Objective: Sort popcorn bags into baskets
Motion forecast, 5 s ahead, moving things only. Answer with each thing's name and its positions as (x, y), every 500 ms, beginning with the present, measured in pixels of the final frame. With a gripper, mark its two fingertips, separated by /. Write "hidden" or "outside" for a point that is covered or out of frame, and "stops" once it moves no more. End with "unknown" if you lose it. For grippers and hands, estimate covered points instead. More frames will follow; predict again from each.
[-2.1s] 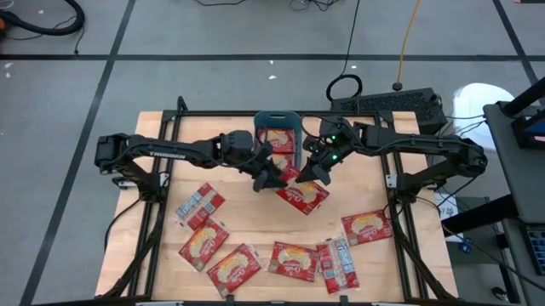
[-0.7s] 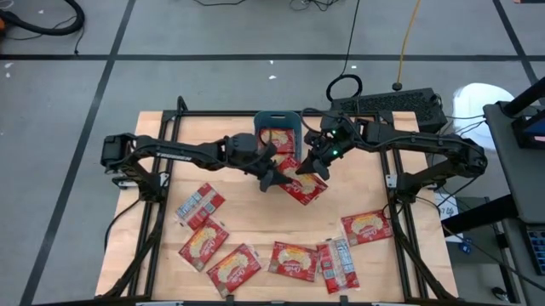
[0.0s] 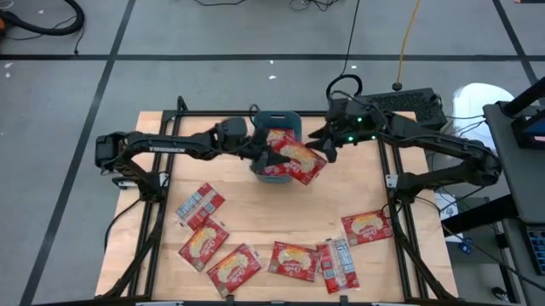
red popcorn bag: (299, 159) (279, 138) (273, 138) (274, 145) (275, 150) (275, 155) (274, 161) (272, 165) (273, 163) (273, 161) (270, 168)
robot's left gripper: (290, 159)/(290, 159) (271, 135)/(271, 136) (268, 141)/(269, 141) (273, 149)/(275, 148) (276, 153)/(278, 153) (274, 157)/(276, 157) (273, 160)/(276, 159) (270, 166)/(277, 165) (273, 162)/(275, 162) (272, 162)/(274, 161) (264, 168)/(273, 167)
robot's right gripper: (306, 144)/(309, 136) (323, 135)/(327, 127) (323, 135)/(328, 126) (323, 134)/(328, 127) (323, 136)/(328, 128) (321, 140)/(325, 132) stops

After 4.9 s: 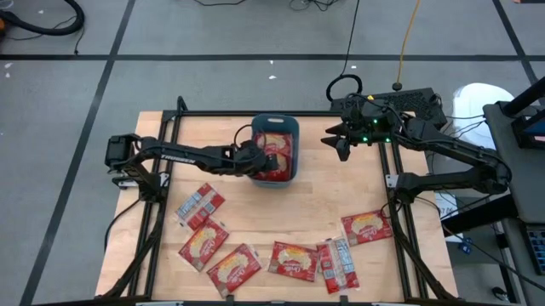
robot's left gripper: (267, 167)/(274, 166) (256, 167)/(270, 166) (245, 151)/(257, 152) (267, 150)/(268, 151) (264, 169)/(265, 170) (260, 166)/(261, 167) (248, 185)/(248, 185) (243, 192)/(243, 192) (240, 184)/(240, 185) (256, 184)/(256, 185) (247, 197)/(248, 198)
robot's right gripper: (321, 140)/(325, 132) (321, 140)/(325, 132) (320, 140)/(325, 132) (317, 140)/(321, 133) (318, 143)/(323, 136) (319, 141)/(324, 134) (319, 141)/(324, 133) (319, 141)/(324, 134) (319, 148)/(324, 141) (323, 151)/(327, 144) (338, 173)/(343, 166)

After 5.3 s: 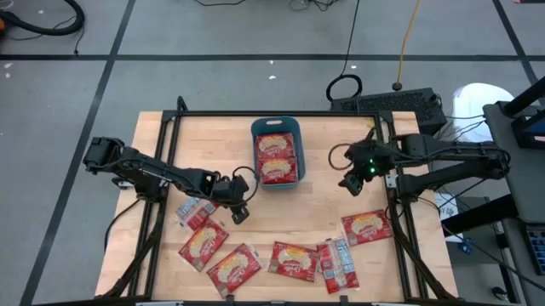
robot's left gripper: (246, 204)/(247, 205) (251, 219)/(251, 220) (254, 231)/(255, 232) (254, 230)/(255, 231) (255, 219)/(256, 220) (255, 217)/(256, 218) (255, 218)/(256, 219) (255, 221)/(255, 222) (254, 221)/(255, 222) (255, 219)/(256, 220) (257, 215)/(258, 216)
robot's right gripper: (339, 185)/(344, 179) (352, 209)/(358, 201) (347, 224)/(354, 216) (346, 227)/(349, 216) (350, 222)/(351, 217) (343, 224)/(343, 223) (350, 240)/(350, 236) (359, 255)/(350, 241) (349, 249)/(344, 243) (344, 238)/(344, 238) (342, 230)/(342, 230)

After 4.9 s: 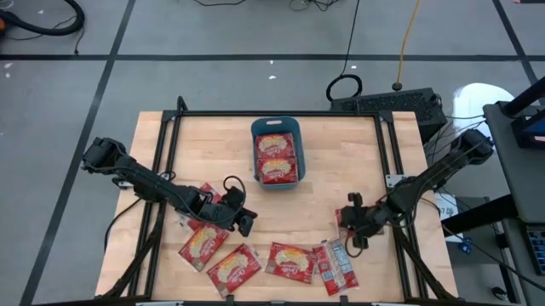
red popcorn bag: (359, 221) (359, 221) (355, 220) (351, 211) (347, 207) (344, 205) (344, 205) (345, 204) (343, 201) (335, 206) (326, 218)
robot's left gripper: (257, 215)/(258, 216) (257, 215)/(258, 216) (256, 213)/(257, 214) (259, 211)/(260, 212) (260, 209)/(261, 210) (259, 210)/(260, 211) (259, 212)/(260, 213) (259, 212)/(260, 213) (259, 213)/(260, 213) (263, 206)/(264, 207) (276, 205)/(276, 206)
robot's right gripper: (339, 226)/(339, 226) (347, 239)/(342, 228) (344, 236)/(340, 231) (332, 224)/(332, 224) (325, 197)/(325, 197) (347, 223)/(350, 215) (350, 229)/(358, 223) (347, 225)/(352, 215) (351, 216)/(354, 210) (344, 218)/(344, 218) (335, 229)/(335, 229)

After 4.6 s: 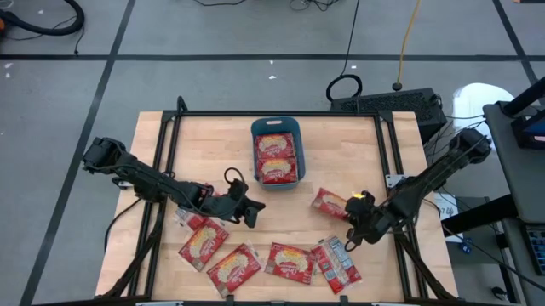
red popcorn bag: (334, 207) (324, 221) (316, 232) (316, 231) (315, 231) (312, 230) (306, 227) (303, 226) (300, 223) (299, 218) (307, 213)
robot's left gripper: (265, 206)/(266, 207) (278, 203)/(278, 204) (295, 219)/(298, 228) (295, 226)/(300, 238) (294, 228)/(296, 235) (294, 226)/(297, 233) (301, 232)/(303, 239) (291, 225)/(293, 243) (296, 221)/(296, 233) (296, 221)/(297, 240) (301, 205)/(304, 220)
robot's right gripper: (343, 219)/(343, 219) (333, 229)/(333, 229) (330, 228)/(330, 228) (346, 251)/(343, 245) (342, 243)/(335, 232) (336, 234)/(332, 230) (324, 233)/(324, 233) (318, 239)/(318, 239) (313, 236)/(313, 236) (310, 228)/(310, 228) (308, 224)/(308, 224)

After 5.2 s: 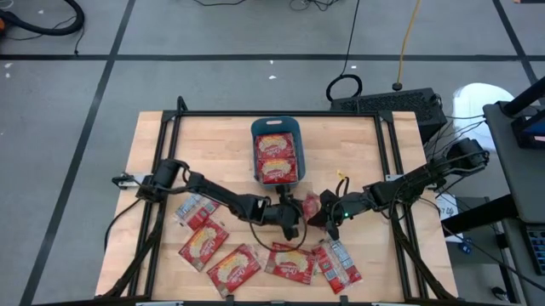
red popcorn bag: (313, 210) (319, 218) (322, 223) (323, 226) (323, 230) (323, 231) (322, 231) (317, 232) (313, 235) (313, 215) (316, 178)
robot's left gripper: (303, 203)/(305, 212) (311, 212)/(311, 212) (313, 220)/(314, 223) (309, 249)/(309, 258) (302, 236)/(303, 244) (307, 225)/(308, 231) (308, 220)/(309, 226) (308, 223)/(309, 229) (303, 223)/(305, 228) (283, 179)/(284, 187) (276, 134)/(279, 140)
robot's right gripper: (307, 223)/(307, 223) (311, 219)/(311, 219) (313, 221)/(313, 221) (324, 246)/(324, 246) (341, 250)/(341, 249) (337, 237)/(333, 229) (336, 235)/(332, 229) (327, 233)/(323, 228) (323, 231)/(323, 230) (322, 224)/(322, 224) (330, 184)/(330, 183)

